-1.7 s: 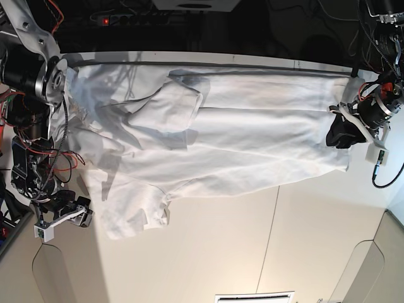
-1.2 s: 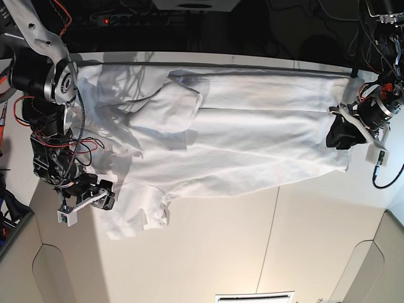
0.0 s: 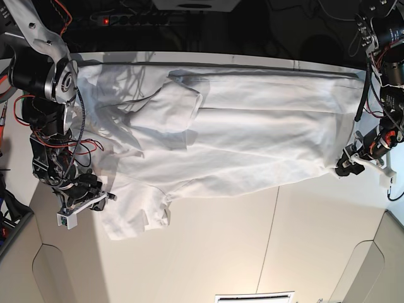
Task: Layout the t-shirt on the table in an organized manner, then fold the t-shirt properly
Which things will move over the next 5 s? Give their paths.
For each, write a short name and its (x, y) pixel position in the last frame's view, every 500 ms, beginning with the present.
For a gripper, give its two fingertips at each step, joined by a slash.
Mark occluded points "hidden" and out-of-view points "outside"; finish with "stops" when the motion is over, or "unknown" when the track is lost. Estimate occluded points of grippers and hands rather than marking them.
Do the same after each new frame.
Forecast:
white t-shirt: (194, 135) (193, 135) (194, 136) (195, 141) (196, 143) (199, 139) (204, 133) (202, 122) stops
robot's left gripper: (351, 163)/(339, 170) (343, 165)/(331, 171) (341, 169)/(326, 172) (337, 175)/(336, 175) (337, 189)/(336, 190) (343, 188)/(342, 189) (354, 179)/(353, 180) (349, 156)/(348, 156) (348, 156)/(348, 156) (349, 155)/(347, 157) (347, 156)/(345, 158)
robot's right gripper: (99, 207)/(98, 207) (99, 207)/(98, 207) (99, 207)/(99, 207) (99, 210)/(98, 210) (89, 217)/(88, 216) (91, 196)/(91, 196) (84, 170)/(83, 170) (61, 146)/(61, 146) (74, 142)/(58, 140) (51, 186)/(33, 181) (79, 172)/(69, 162)

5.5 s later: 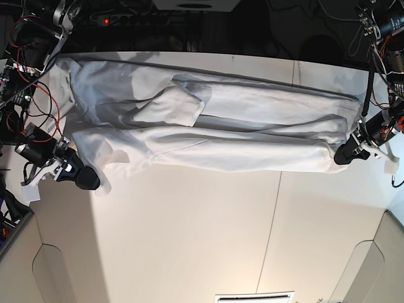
white t-shirt: (200, 121) (200, 119) (199, 118) (199, 118) (199, 118) (199, 118) (199, 118) (210, 120) (221, 122) stops
robot's left gripper: (340, 156)/(338, 157) (340, 156)/(338, 157) (341, 156)/(338, 157) (341, 156)/(338, 157) (341, 156)/(339, 158) (341, 156)/(339, 158) (341, 156)/(339, 158) (366, 171)/(365, 173) (371, 152)/(369, 157) (373, 141)/(370, 146) (381, 127)/(377, 131)
robot's right gripper: (92, 184)/(91, 184) (110, 147)/(109, 147) (152, 112)/(150, 113) (166, 113)/(157, 119) (78, 167)/(78, 167) (119, 159)/(119, 159) (209, 131)/(209, 131) (236, 151)/(235, 151) (229, 153)/(229, 153) (200, 138)/(200, 138) (162, 133)/(162, 133)

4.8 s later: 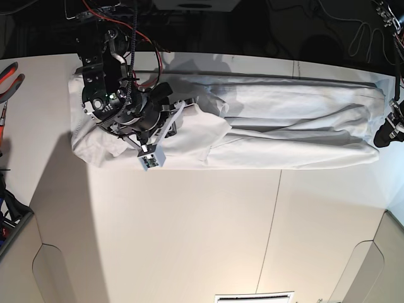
white t-shirt: (222, 122) (222, 122) (222, 122) (222, 122) (219, 123) (216, 124) (216, 124) (215, 124) (214, 125) stops
robot's left gripper: (381, 137)/(377, 141) (393, 124)/(386, 131) (381, 160)/(381, 160) (314, 153)/(314, 153) (372, 155)/(372, 156) outside/(391, 162) (398, 125)/(392, 133) (370, 115)/(366, 124) (372, 126)/(366, 135) (351, 135)/(343, 142) (346, 132)/(338, 141)
robot's right gripper: (170, 133)/(170, 134) (174, 136)/(174, 136) (195, 145)/(195, 145) (192, 125)/(192, 125) (180, 126)/(180, 126) (177, 127)/(177, 127) stops

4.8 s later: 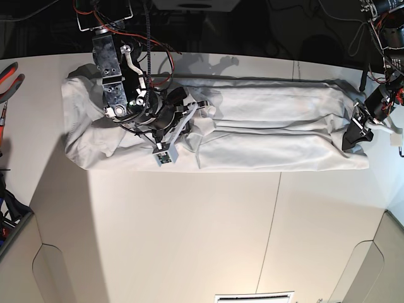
white t-shirt: (211, 125) (211, 125) (211, 125) (211, 126) (209, 125) (205, 125) (206, 131) (201, 132) (187, 130) (175, 128) (173, 128)
robot's left gripper: (344, 133)/(339, 141) (356, 133)/(348, 142) (355, 137)/(348, 147) (355, 142)/(347, 151) (344, 145)/(337, 153) (342, 152)/(341, 153) (345, 175)/(345, 176) (331, 174)/(330, 174) (290, 171)/(289, 171) (237, 162)/(236, 161) (228, 157)/(227, 157)
robot's right gripper: (177, 127)/(176, 127) (176, 127)/(176, 127) (176, 127)/(176, 127) (176, 127)/(176, 127) (176, 127)/(176, 128) (168, 155)/(168, 155) (146, 165)/(146, 165) (107, 145)/(107, 145) (107, 141)/(106, 141) stops

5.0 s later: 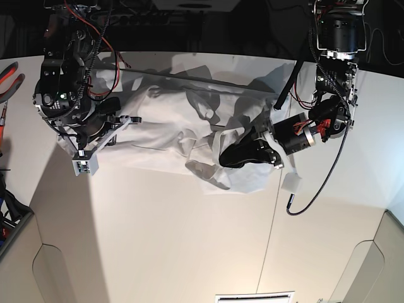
robot's left gripper: (228, 157)/(227, 157) (216, 146)/(214, 145) (215, 145)/(205, 140) (223, 169)/(215, 165) (244, 148)/(244, 148) (215, 118)/(214, 118) (253, 155)/(252, 155) (259, 139)/(258, 139) (214, 110)/(213, 109) (198, 102)/(198, 101) (229, 143)/(229, 142)

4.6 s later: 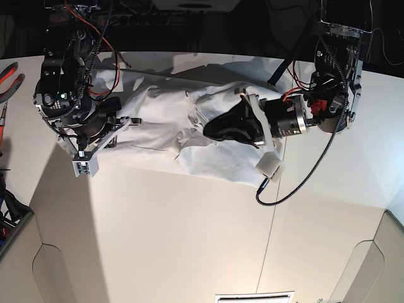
robot's left gripper: (209, 128)/(209, 128) (232, 146)/(231, 145) (201, 121)/(201, 121) (181, 113)/(181, 112) (246, 154)/(245, 154) (253, 157)/(252, 157) (259, 165)/(258, 165) stops
robot's right gripper: (108, 144)/(108, 144) (108, 148)/(108, 148) (108, 148)/(108, 148) (108, 148)/(108, 148) (223, 158)/(223, 158) (240, 165)/(240, 165) (164, 185)/(164, 185) (113, 202)/(113, 202) (12, 130)/(12, 130) (56, 117)/(43, 106) (82, 115)/(67, 107)

